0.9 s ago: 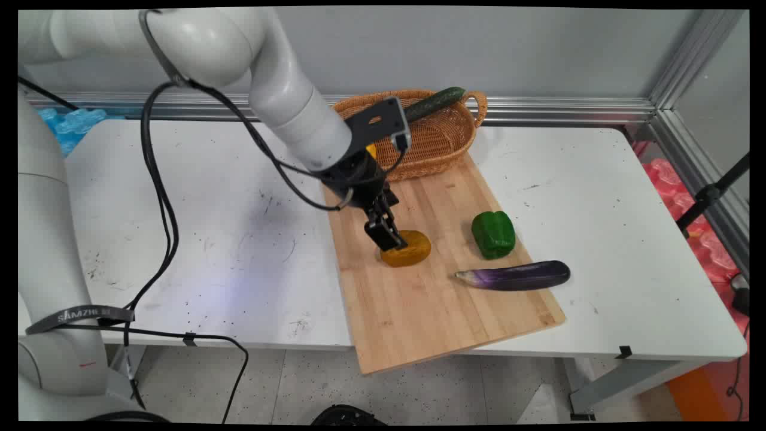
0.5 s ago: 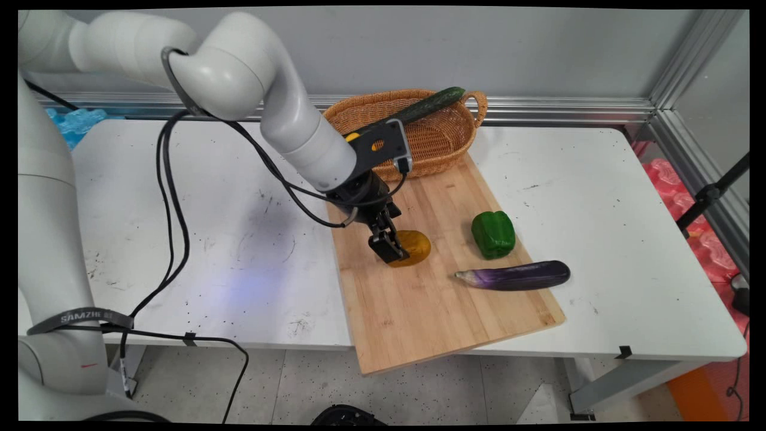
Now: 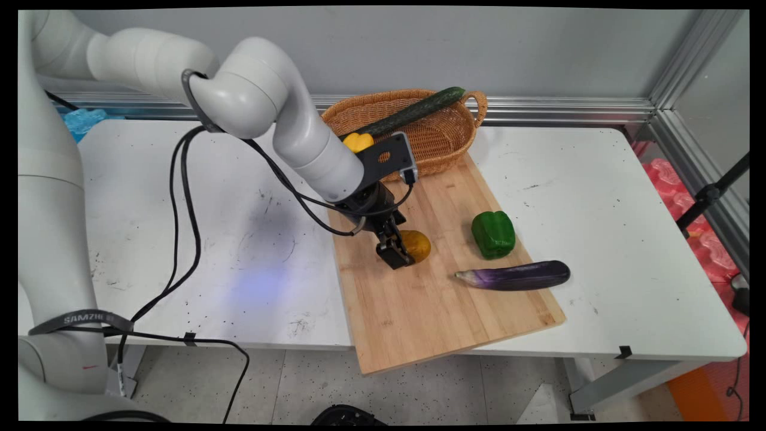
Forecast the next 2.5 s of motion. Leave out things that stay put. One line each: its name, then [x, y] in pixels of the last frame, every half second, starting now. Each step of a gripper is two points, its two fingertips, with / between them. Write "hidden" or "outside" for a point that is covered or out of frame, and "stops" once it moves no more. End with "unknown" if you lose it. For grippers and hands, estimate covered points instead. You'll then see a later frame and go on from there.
yellow-brown potato: [405, 248] [408, 250] [416, 228] [426, 186] [429, 141] [427, 119]
robot gripper: [406, 265]/[399, 224] [410, 263]/[405, 234] [419, 240]/[413, 214] [429, 196]/[423, 172] [433, 151]/[426, 129] [432, 129]/[424, 107]

